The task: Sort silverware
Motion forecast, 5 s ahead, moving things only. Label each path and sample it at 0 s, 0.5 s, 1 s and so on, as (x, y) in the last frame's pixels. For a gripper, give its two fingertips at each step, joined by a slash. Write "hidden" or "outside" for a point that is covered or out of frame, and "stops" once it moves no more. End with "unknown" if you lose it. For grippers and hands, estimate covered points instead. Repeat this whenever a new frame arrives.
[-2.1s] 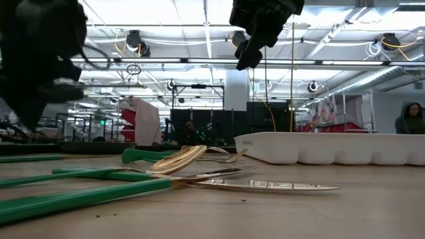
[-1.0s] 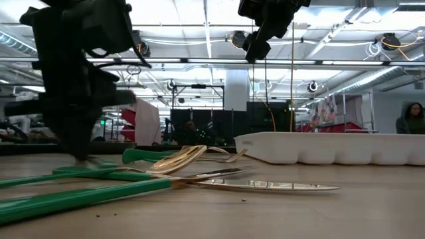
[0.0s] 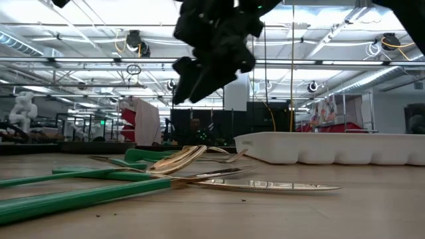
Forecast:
green-handled gold fork: (166, 155) (166, 155) (165, 154) (159, 145) (172, 111) (233, 100) hidden hidden hidden hidden hidden
robot's left gripper: outside outside outside (112, 1)/(113, 0) outside stops
robot's right gripper: (186, 100)/(172, 101) (177, 147)/(165, 143) (171, 156)/(164, 150) (170, 153)/(169, 153) (163, 95)/(163, 95) (220, 87)/(220, 87) (268, 108)/(268, 108) (273, 129)/(273, 129) (279, 142)/(279, 142) (279, 144)/(279, 144) (280, 146)/(280, 149)

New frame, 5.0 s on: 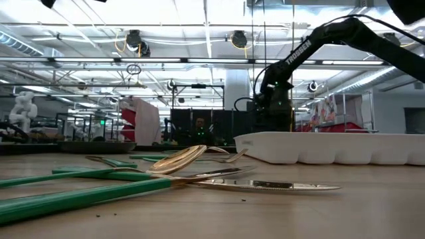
robot's left gripper: (109, 1)/outside (106, 5)/(107, 4) (105, 10)/(106, 9) (105, 12)/(106, 11) (103, 14)/(104, 13) (103, 16)/(104, 15) stops
robot's right gripper: (280, 146)/(280, 149) (242, 99)/(242, 99) (217, 101)/(217, 102) (210, 82)/(203, 88) (212, 76)/(203, 87) (384, 72)/(366, 88) outside outside outside outside outside

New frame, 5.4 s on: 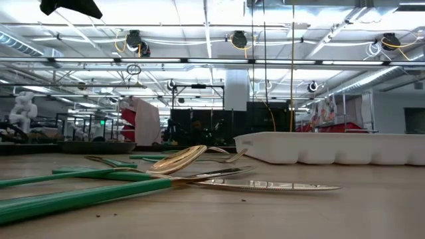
green-handled gold fork: hidden hidden (304, 38) (289, 49) (275, 65) (272, 99) (274, 111) (272, 126) hidden hidden hidden
robot's left gripper: (103, 18)/(104, 17) (103, 18)/(104, 17) (104, 17)/(104, 16) (106, 15)/(107, 14) (109, 14)/(110, 13) stops
robot's right gripper: outside outside (294, 25)/(294, 25) (270, 49)/(270, 49) (262, 59)/(262, 59) (261, 94)/(261, 94) (264, 109)/(264, 109) (263, 127)/(263, 127) (265, 141)/(265, 141) (262, 142)/(262, 142) (265, 147)/(265, 147)

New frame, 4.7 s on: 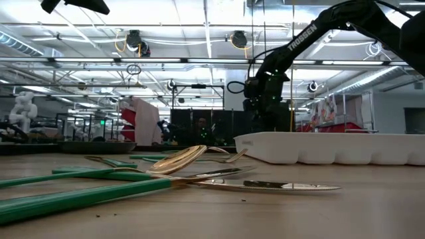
robot's left gripper: (110, 13)/(111, 13) (110, 13)/(111, 13) (110, 13)/(111, 13) (110, 13)/(111, 13) (110, 13)/(111, 12) (111, 14)/(112, 14) (112, 15)/(113, 15) (121, 29)/(122, 28) (167, 54)/(168, 54) (180, 87)/(181, 86) (190, 98)/(190, 97)
robot's right gripper: (262, 142)/(262, 142) (267, 152)/(267, 152) (267, 152)/(267, 153) (268, 149)/(266, 150) (255, 103)/(254, 103) (208, 83)/(209, 81) (209, 114)/(209, 113) (225, 111)/(225, 110) (240, 69)/(240, 70) (264, 43)/(263, 46) (281, 33)/(279, 36)

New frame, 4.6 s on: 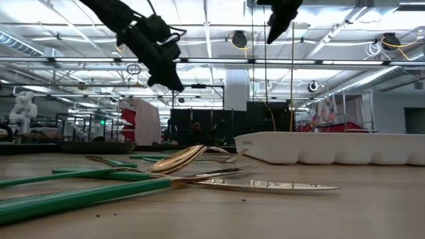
robot's left gripper: (183, 91)/(184, 90) (190, 99)/(190, 98) (196, 118)/(196, 117) (198, 133)/(198, 132) (201, 135)/(202, 135) (200, 132)/(201, 133) (205, 134)/(207, 133) (204, 139)/(205, 138) (204, 153)/(206, 153) (204, 156)/(205, 156) (204, 157)/(205, 157)
robot's right gripper: (269, 41)/(268, 44) (283, 31)/(281, 34) (286, 28)/(284, 32) (291, 29)/(289, 33) (291, 29)/(288, 33) (291, 28)/(288, 33) (295, 18)/(292, 24) outside outside stops

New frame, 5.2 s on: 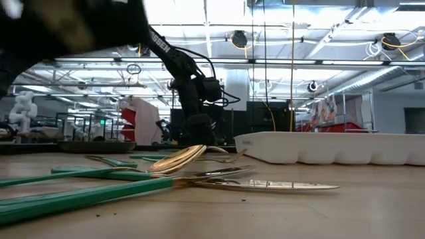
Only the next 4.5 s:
green-handled gold spoon: (197, 151) (199, 101) (197, 25) (190, 1) (190, 0) (190, 0) (203, 1) (228, 3) hidden (317, 0)
robot's left gripper: (203, 153)/(203, 153) (204, 102)/(204, 102) (207, 16)/(207, 15) outside outside outside outside (210, 19)/(208, 2) (195, 21)/(196, 11) (195, 21)/(196, 12)

